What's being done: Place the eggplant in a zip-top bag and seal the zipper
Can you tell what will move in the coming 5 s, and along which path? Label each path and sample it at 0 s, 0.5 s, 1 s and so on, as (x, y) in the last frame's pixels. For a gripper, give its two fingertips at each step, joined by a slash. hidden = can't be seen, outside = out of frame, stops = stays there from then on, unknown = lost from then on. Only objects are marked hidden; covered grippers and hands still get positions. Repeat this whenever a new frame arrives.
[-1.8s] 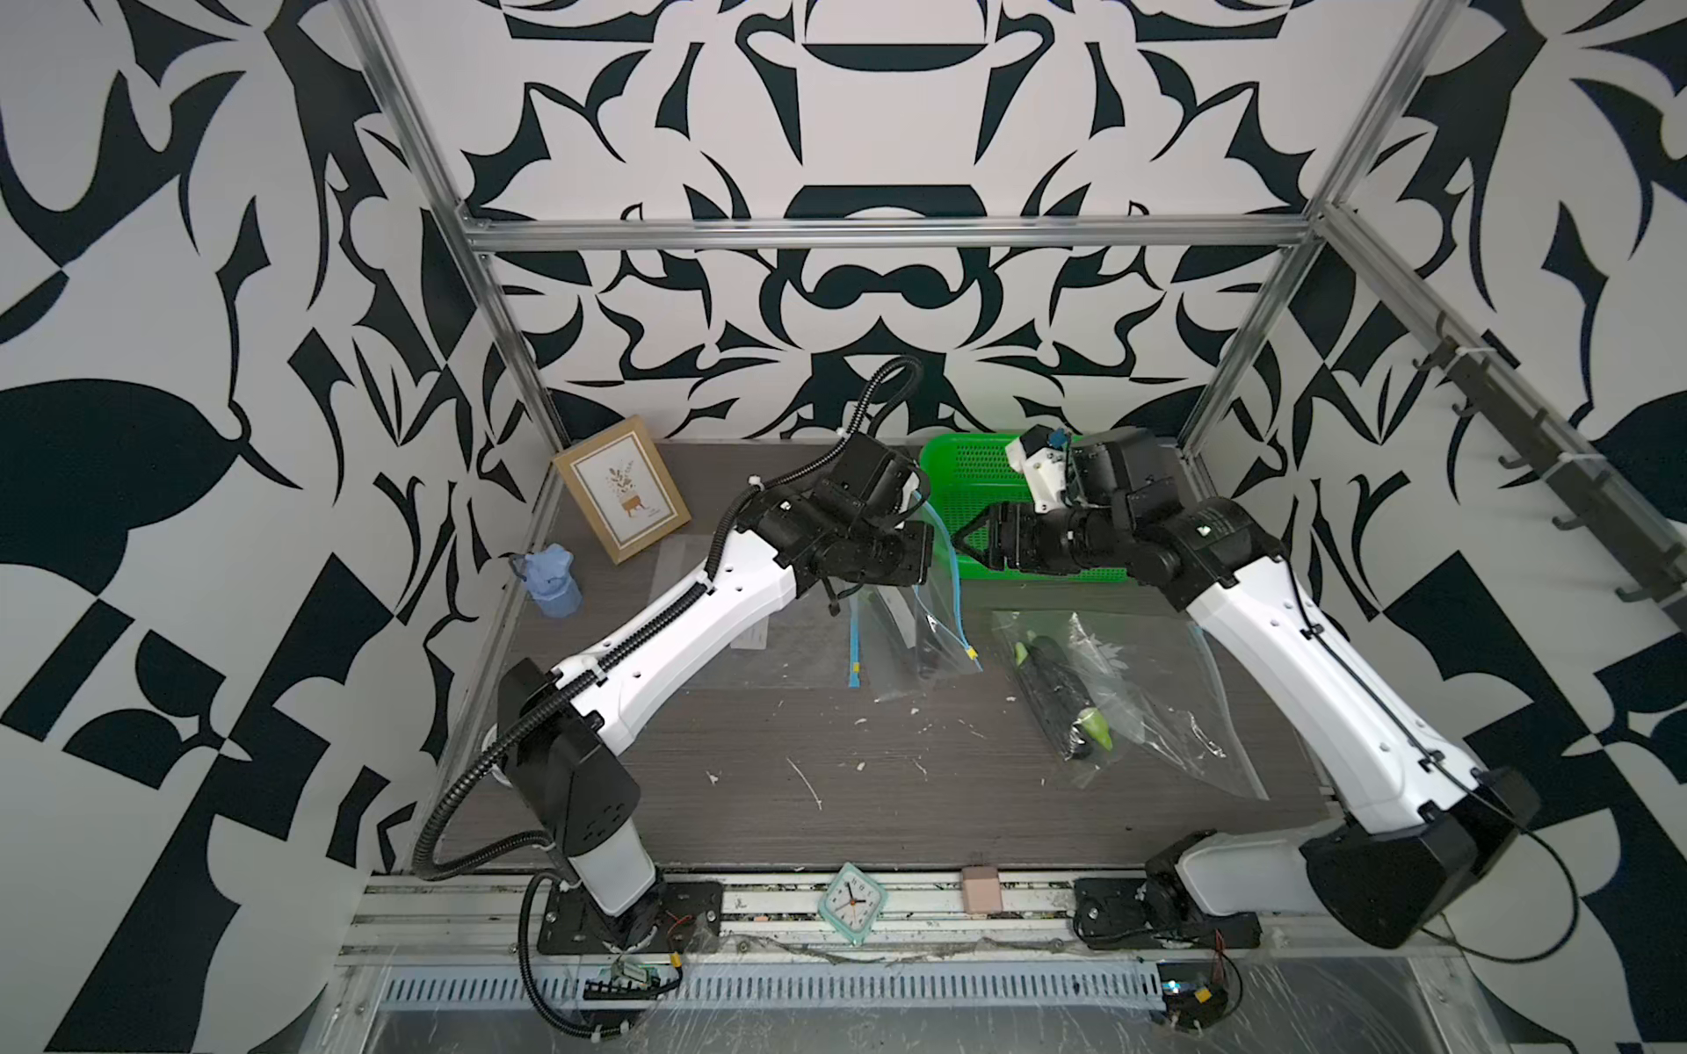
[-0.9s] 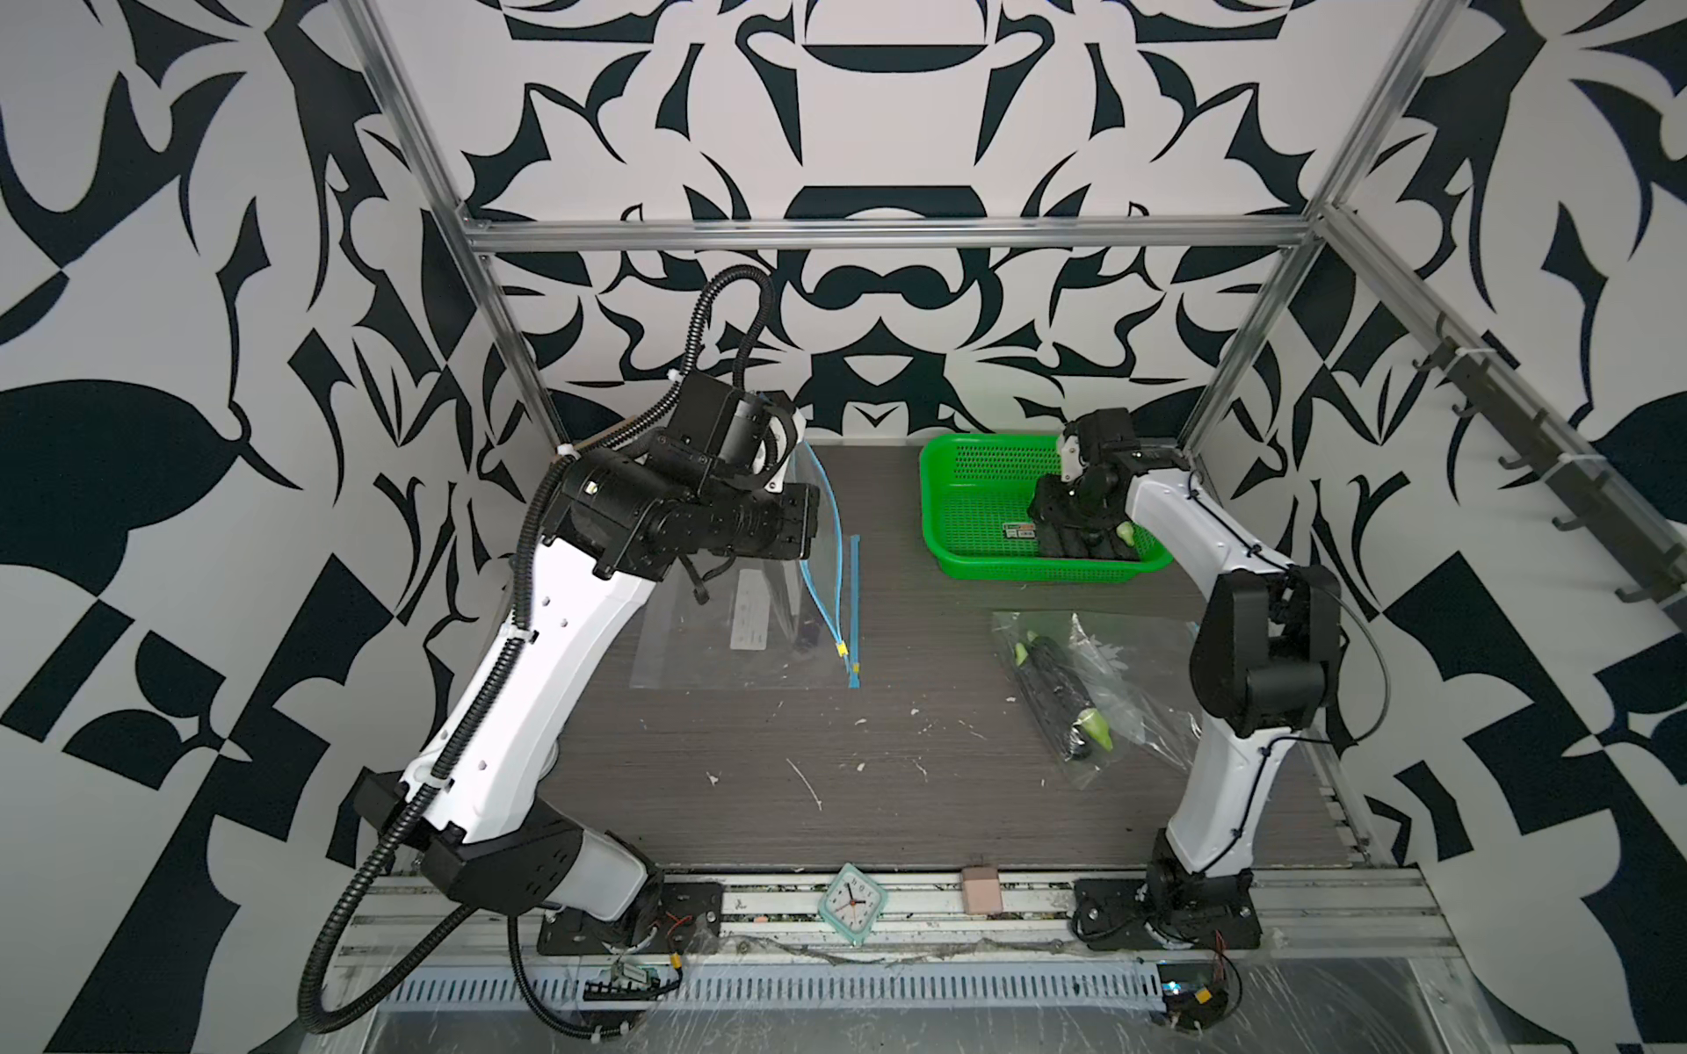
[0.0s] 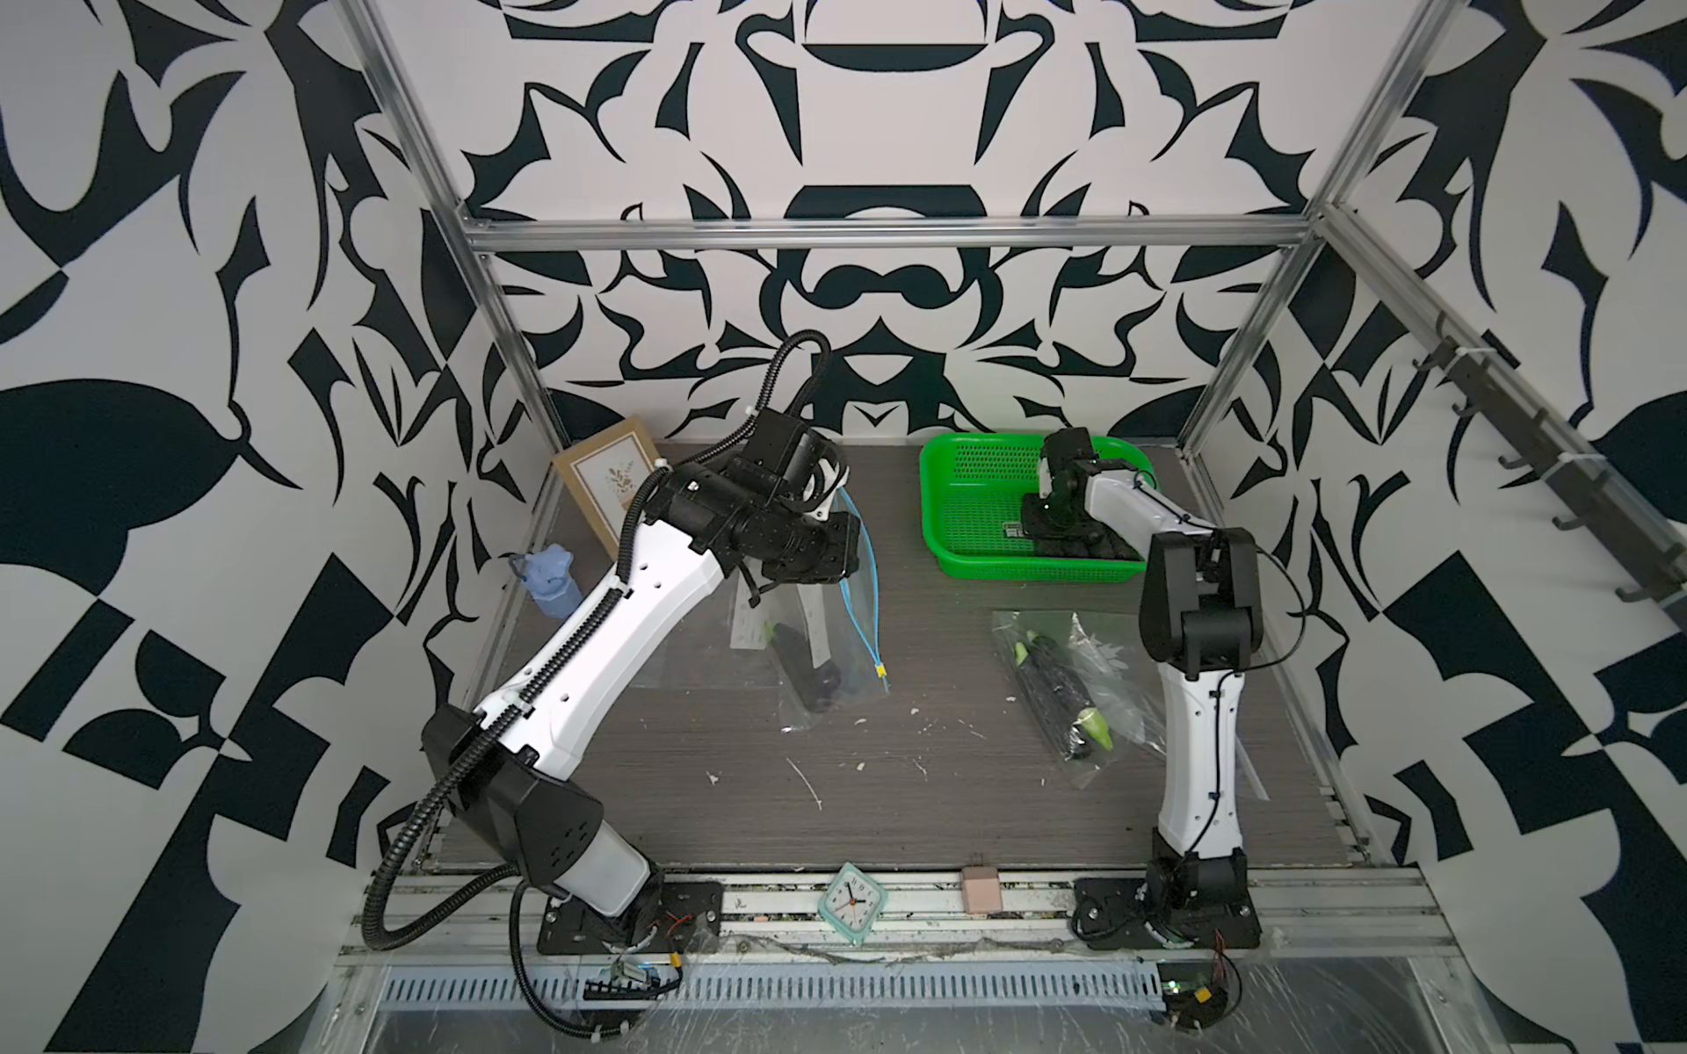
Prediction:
dark eggplant with green stem: (1052, 530) (999, 522) (946, 515) (901, 510) (887, 516) (881, 530) (883, 550) (855, 592) (836, 627) stops
right gripper: (1031, 522)/(1057, 530) (982, 512)/(1002, 528) (933, 503)/(948, 526) (891, 497)/(901, 526) (878, 506)/(887, 535) (870, 523)/(879, 550) (868, 548)/(879, 574) (867, 555)/(883, 594) (954, 505)/(967, 541) (1030, 486)/(1046, 511) (1058, 500)/(1082, 520)

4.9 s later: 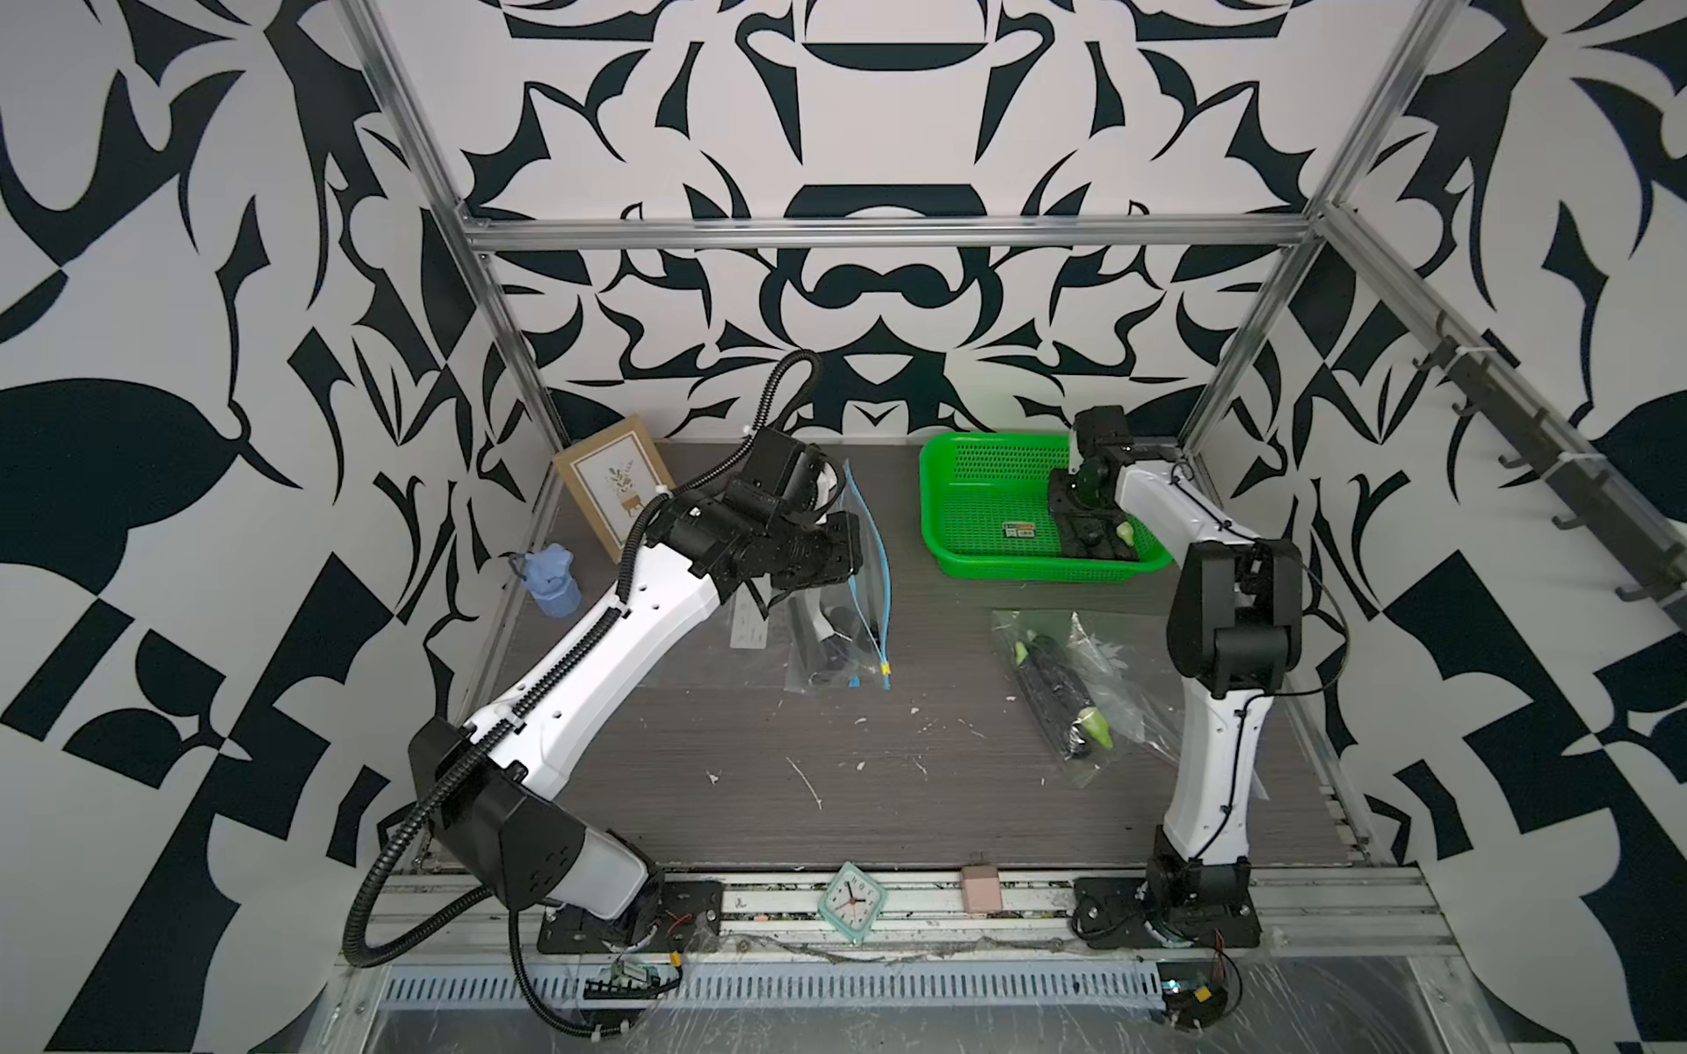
clear zip-top bag with blue zipper: (833, 596) (833, 596) (833, 596) (834, 596) (838, 596) (841, 596) (845, 596) (850, 596) (853, 596) (861, 597) (875, 588)
dark eggplant with green stem: (1081, 522) (1082, 514) (1083, 507) (1073, 507) (1019, 538) (965, 569) (936, 588) (953, 590) (955, 590) (936, 579) (917, 565)
left gripper: (859, 543)/(859, 551) (860, 543)/(860, 551) (861, 543)/(861, 551) (863, 542)/(863, 550) (868, 541)/(868, 548) (872, 539)/(872, 547) (877, 538)/(877, 545) (886, 538)/(886, 545) (889, 538)/(889, 545) stops
right gripper: (1057, 501)/(1081, 522) (1062, 497)/(1086, 514) (1066, 493)/(1092, 507) (1060, 496)/(1086, 507) (1010, 526)/(1031, 541) (960, 556)/(976, 575) (933, 575)/(947, 596) (946, 579)/(961, 600) (950, 580)/(966, 601) (929, 566)/(944, 589) (925, 537)/(940, 566)

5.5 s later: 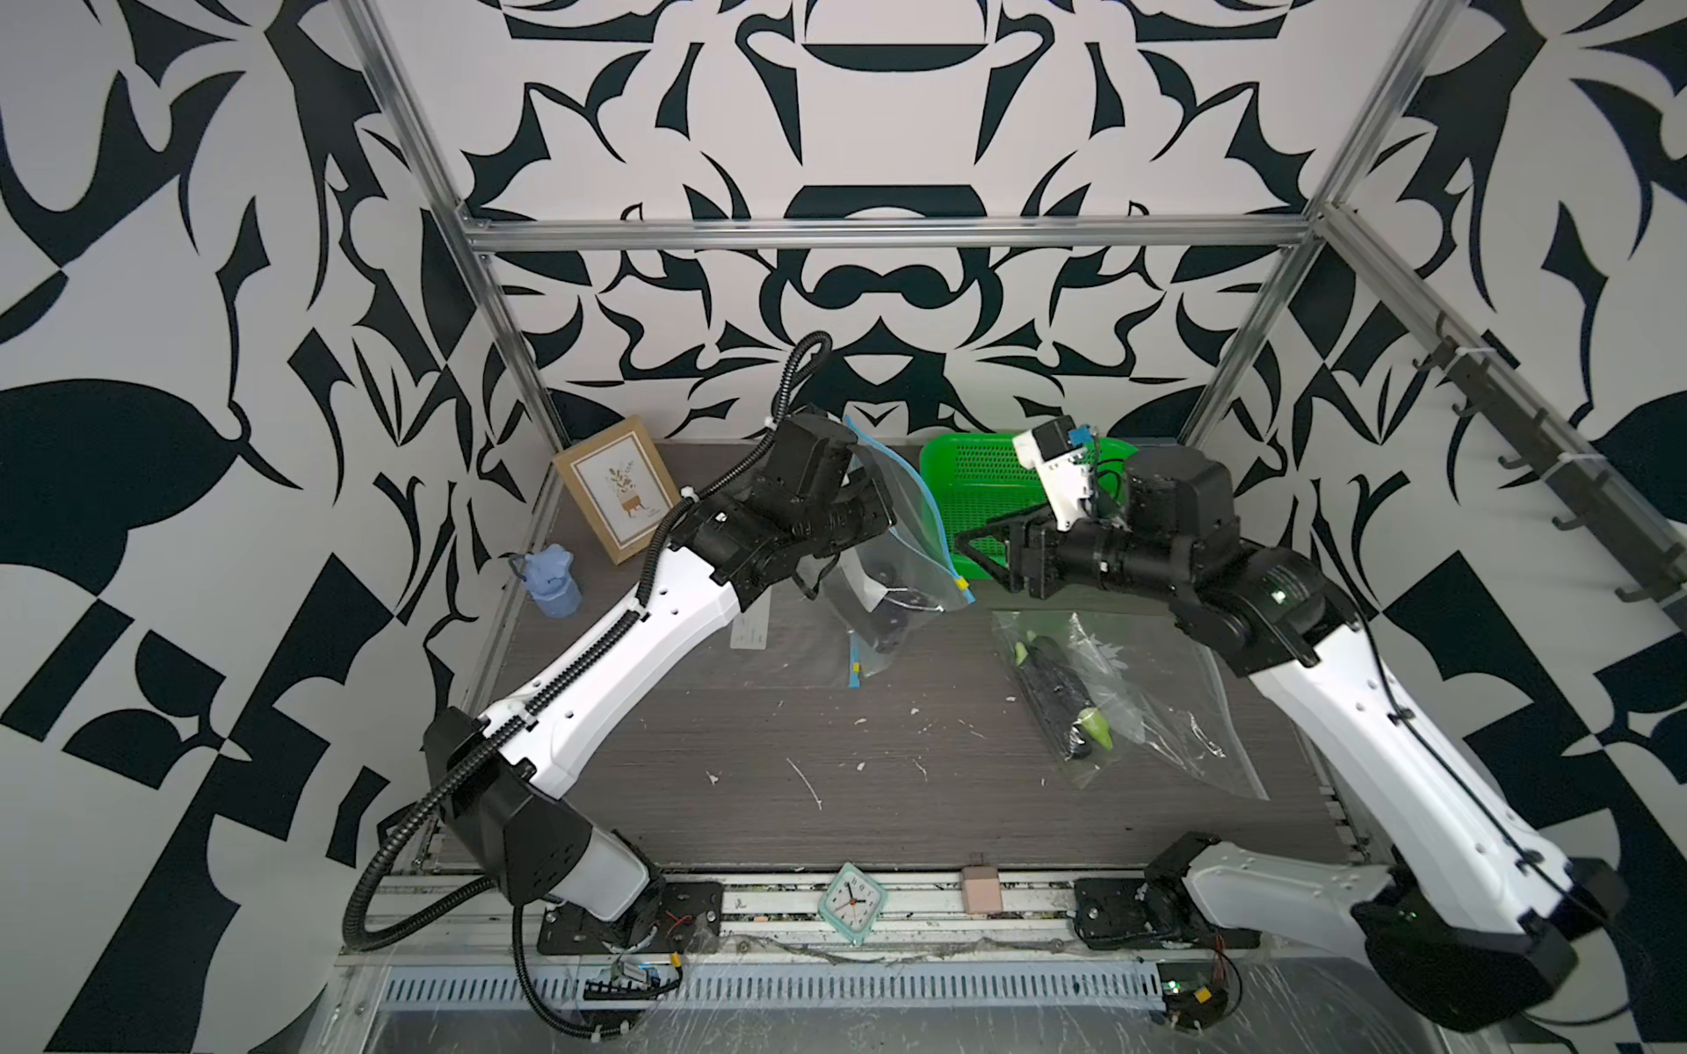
clear zip-top bag with blue zipper: (891, 548) (891, 528) (894, 534) (900, 539) (906, 559) (895, 565) (891, 587) (880, 597) (861, 606) (862, 606) (901, 598)
dark eggplant with green stem: (867, 611) (868, 589) (876, 599) (887, 601) (910, 622) (917, 623) (915, 655) (902, 662) (885, 666) (885, 663) (911, 652)
dark eggplant with green stem: (880, 603) (881, 581) (890, 591) (900, 593) (919, 614) (925, 615) (923, 647) (911, 654) (895, 659) (896, 655) (923, 645)
dark eggplant with green stem: (891, 596) (892, 578) (901, 586) (912, 587) (927, 604) (931, 607) (931, 641) (922, 649) (910, 653) (911, 650) (937, 639)
left gripper: (886, 503)/(886, 511) (883, 485)/(883, 493) (886, 482)/(886, 490) (891, 475)/(891, 483) (893, 443)/(890, 455) (888, 402)/(880, 429) (928, 468)/(936, 506) (940, 500)/(942, 521) (944, 515)/(941, 526) stops
right gripper: (959, 535)/(981, 574) (952, 588)/(994, 631) (956, 561)/(988, 598) (961, 540)/(966, 551) (957, 533)/(959, 544) (948, 517)/(948, 527) (944, 528)/(946, 536) (934, 535)/(937, 542) (927, 538)/(929, 545) (938, 530)/(940, 538) (979, 513)/(980, 521)

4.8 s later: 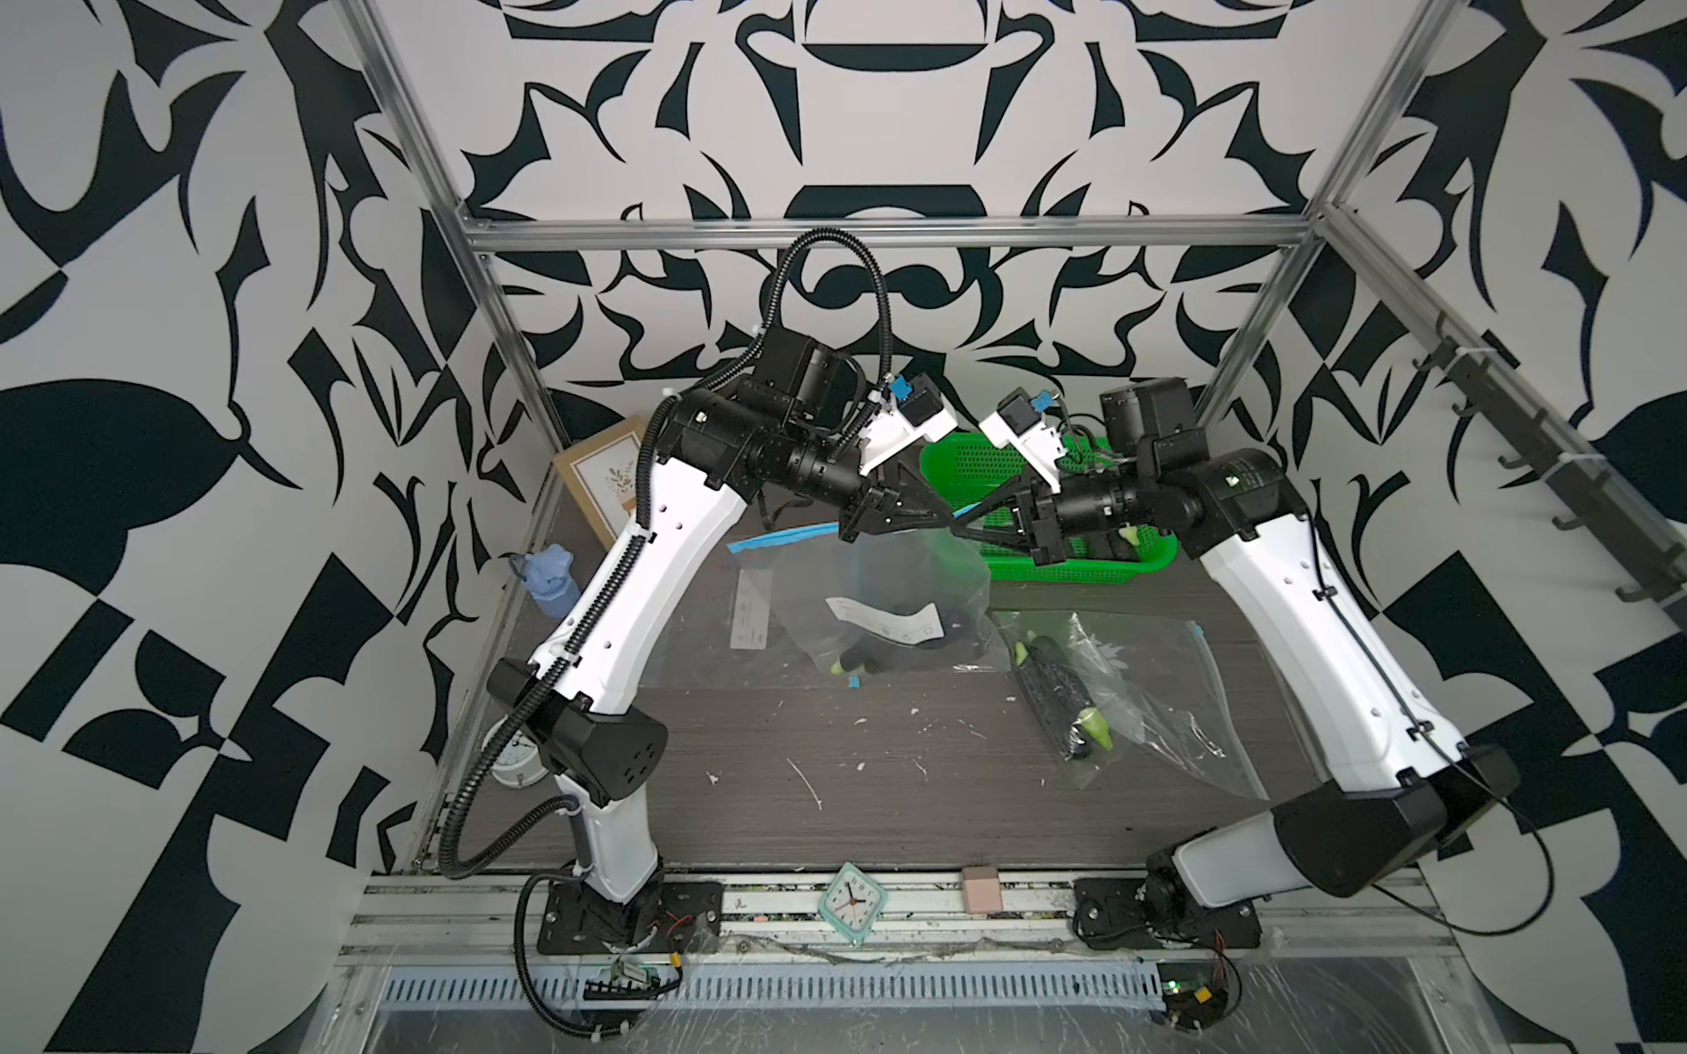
clear zip-top bag with blue zipper: (878, 601) (928, 596) (975, 590) (1015, 585) (1012, 588) (992, 568) (964, 579) (947, 587) (961, 590) (960, 595) (940, 620)
dark eggplant with green stem: (896, 656) (928, 648) (957, 664) (986, 648) (978, 656) (938, 622) (911, 629) (880, 613) (897, 624) (914, 627) (875, 652)
dark eggplant with green stem: (907, 648) (941, 640) (973, 656) (1002, 640) (996, 648) (957, 616) (930, 624) (898, 607) (916, 618) (932, 624) (894, 652)
dark eggplant with green stem: (923, 643) (954, 635) (988, 648) (1017, 635) (1012, 643) (973, 613) (945, 619) (914, 604) (932, 613) (948, 619) (910, 649)
left gripper: (952, 514)/(949, 524) (952, 519)/(949, 527) (946, 524)/(944, 532) (944, 524)/(941, 532) (936, 503)/(933, 511) (943, 484)/(941, 491) (944, 485)/(941, 493) (946, 490)/(944, 498) (944, 493)/(941, 500) (936, 480)/(944, 513) (786, 391)/(833, 421)
right gripper: (952, 522)/(954, 530) (1010, 503)/(1010, 511) (1073, 501)/(1075, 511) (1123, 495)/(1126, 506) (1123, 501)/(1126, 509) (1113, 456)/(1084, 494) (1029, 480)/(1005, 517) (1010, 524)/(1011, 536) (1005, 537)/(1007, 545) (1012, 525)/(1014, 533) (983, 581)/(985, 591)

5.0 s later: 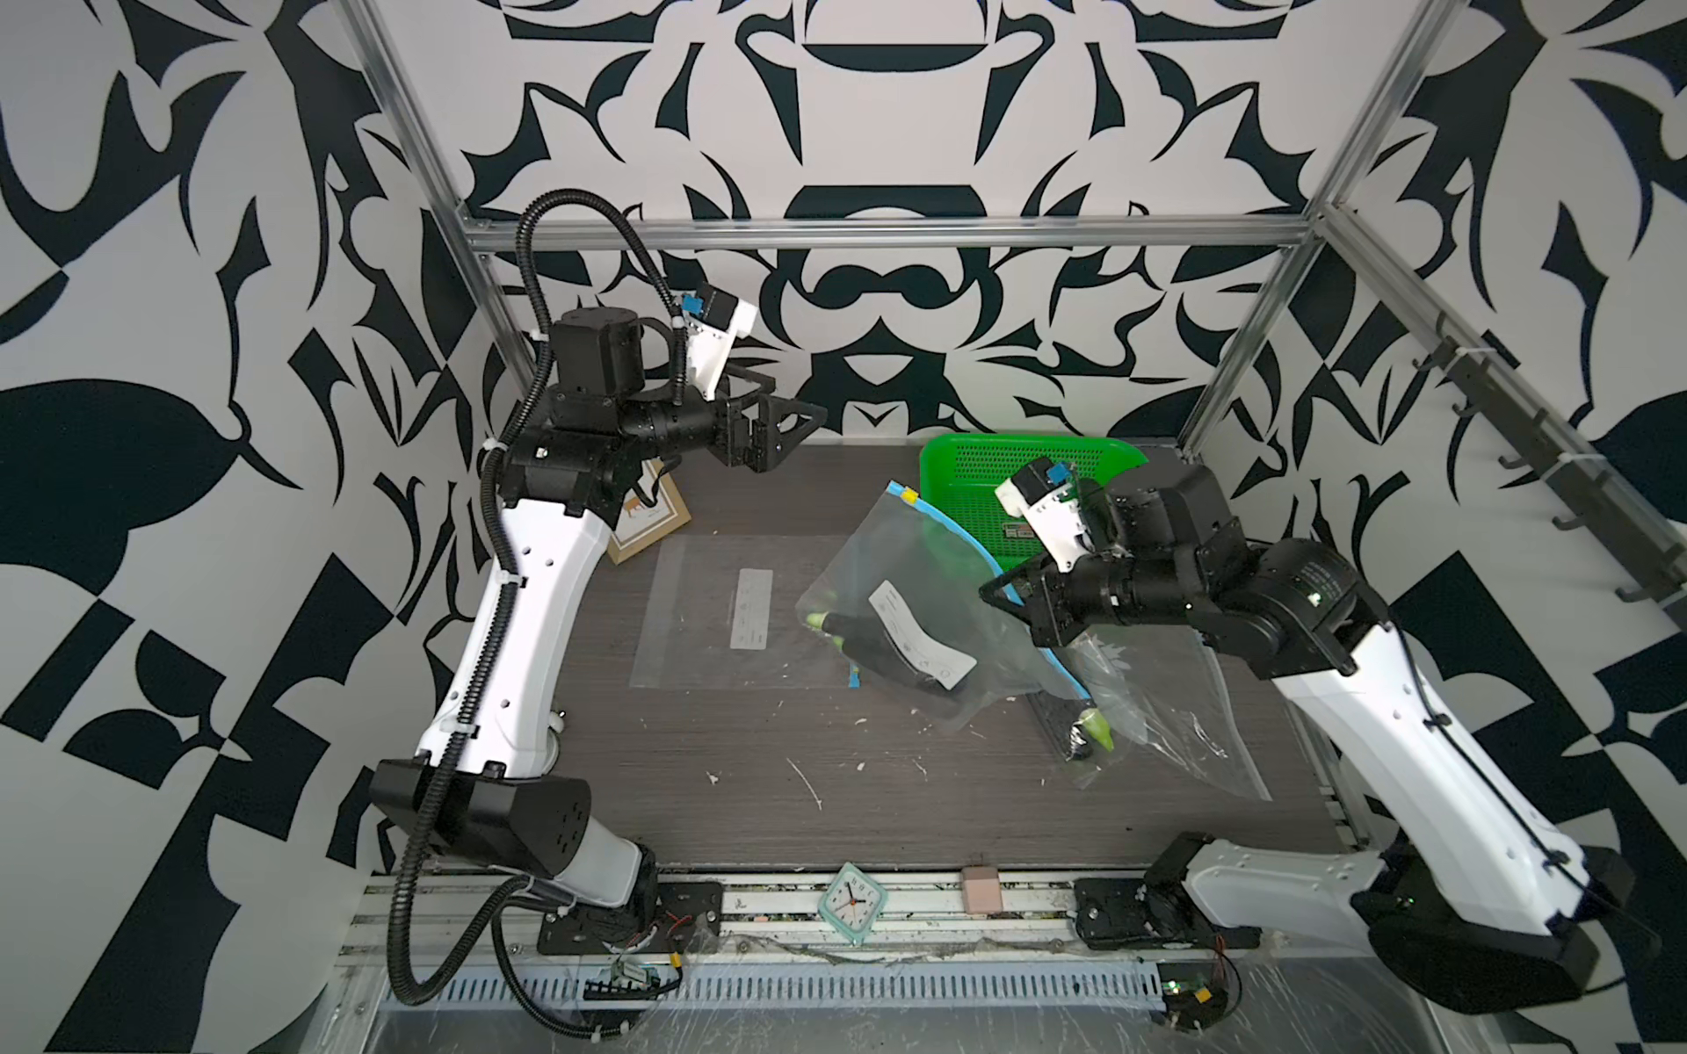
clear zip-top bag with blue zipper: (938, 622) (987, 672) (1020, 702) stops
dark eggplant with green stem: (873, 653) (917, 712) (941, 743) stops
dark eggplant with green stem: (891, 653) (936, 703) (959, 730) stops
dark eggplant with green stem: (907, 651) (953, 697) (978, 722) stops
left gripper: (775, 385)/(825, 414) (816, 428)/(841, 448) (851, 484)/(860, 503) (873, 552)/(874, 586) (875, 581)/(875, 614) (882, 568)/(879, 599) (880, 564)/(875, 594) (878, 562)/(872, 590) (876, 567)/(868, 590) stops
right gripper: (981, 585)/(983, 596) (1063, 643)/(1064, 654) (1113, 638)/(1103, 668) (1088, 587)/(1097, 620) (1051, 586)/(1065, 614) (1036, 588)/(1052, 614) stops

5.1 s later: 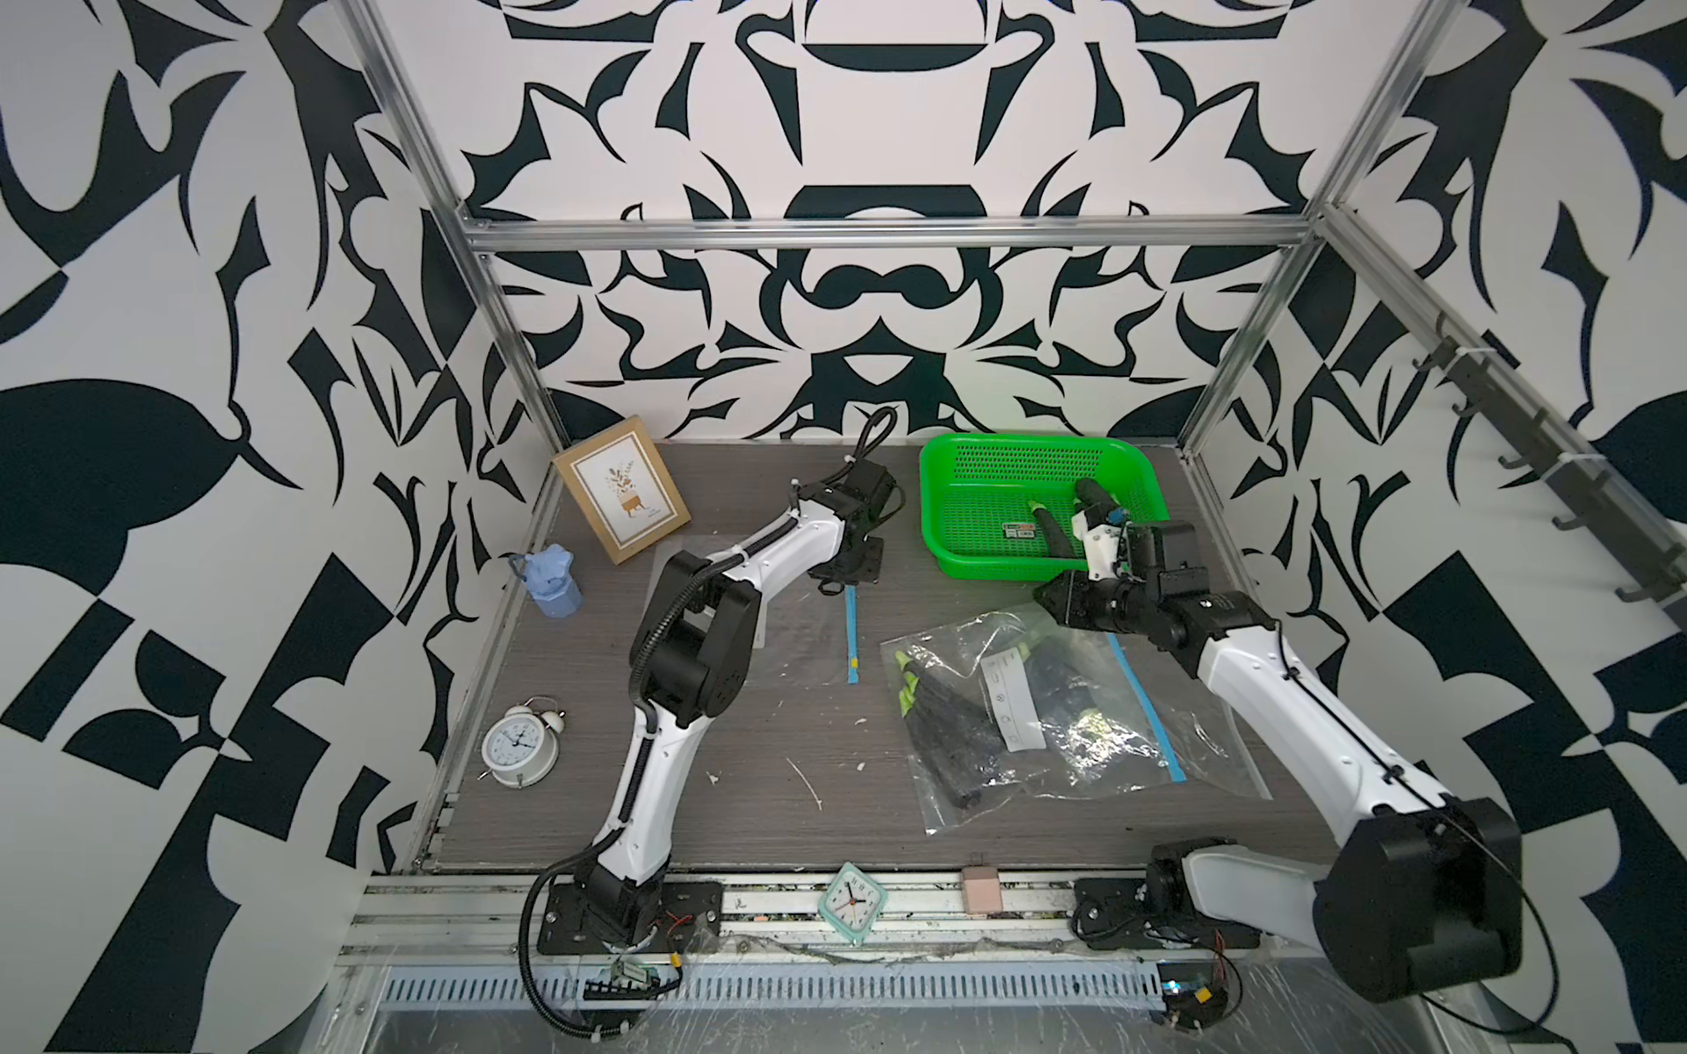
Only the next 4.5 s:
clear zip-top bag with blue zipper: (749, 609) (746, 611) (746, 611) (746, 611) (746, 611) (746, 611) (746, 614) (756, 621) (776, 624) (779, 626)
right gripper: (1033, 590)/(1052, 617) (986, 596)/(1007, 619) (954, 601)/(975, 622) (954, 601)/(975, 622) (954, 601)/(975, 622) (955, 601)/(975, 622) (945, 601)/(964, 622) (904, 600)/(925, 621) (859, 598)/(880, 619) (854, 597)/(869, 616)

